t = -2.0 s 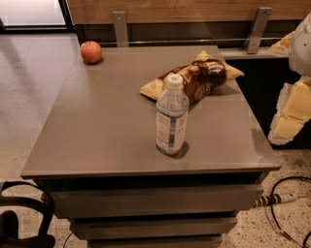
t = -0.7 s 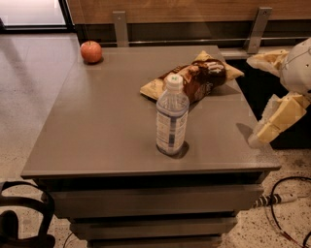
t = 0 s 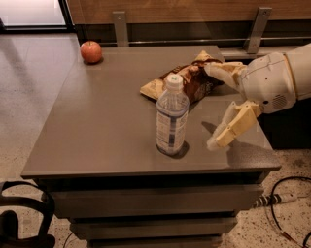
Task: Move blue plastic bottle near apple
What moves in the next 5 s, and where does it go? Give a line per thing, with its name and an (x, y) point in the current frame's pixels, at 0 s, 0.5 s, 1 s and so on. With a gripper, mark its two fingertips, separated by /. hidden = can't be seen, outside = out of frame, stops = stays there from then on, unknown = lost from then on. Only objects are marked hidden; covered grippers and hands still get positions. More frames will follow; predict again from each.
clear plastic bottle with blue label: (172, 116) (172, 116) (172, 116) (168, 110) (167, 109) (165, 105) (162, 91) (148, 58) (138, 21) (144, 9) (153, 2)
robot gripper: (211, 146)/(206, 68) (192, 144)/(185, 72) (174, 140)/(170, 82) (163, 128)/(167, 97) (161, 126)/(164, 98) (160, 123)/(163, 94) (158, 110)/(159, 81) (144, 75)/(146, 49) (134, 35)/(137, 12) (137, 10)/(141, 3) (145, 0)/(149, 0)

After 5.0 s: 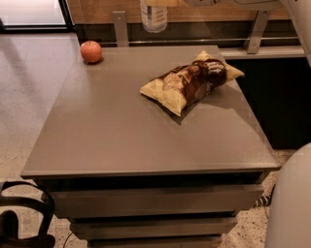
clear plastic bottle with blue label: (153, 2) (153, 3) (145, 6) (137, 12) (128, 19) (128, 25) (128, 32) (124, 33) (121, 35) (117, 35) (115, 36)
robot gripper: (145, 0)/(149, 0) (144, 1)/(148, 0) (136, 4)/(139, 0) (127, 13)/(131, 5) (118, 22)/(122, 10) (118, 30)/(122, 18) (117, 37)/(122, 27) (114, 39)/(120, 29) (111, 41)/(118, 31) (107, 42)/(115, 32) (104, 43)/(112, 33)

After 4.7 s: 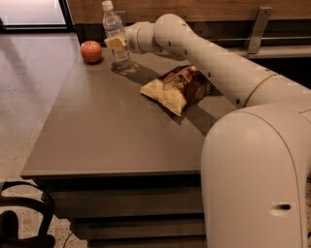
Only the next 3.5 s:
clear plastic bottle with blue label: (116, 35) (114, 37) (113, 38) (113, 39) (111, 39) (111, 39) (105, 53) (101, 67)
red apple: (91, 52) (91, 52) (91, 52) (91, 52) (91, 52) (91, 52) (89, 50) (86, 48)
robot gripper: (105, 42)/(113, 32) (104, 43)/(112, 33) (104, 44)/(111, 34) (103, 45)/(110, 35) (102, 45)/(109, 35) (101, 47)/(109, 35) (96, 52)/(108, 34) (91, 57)/(107, 32)

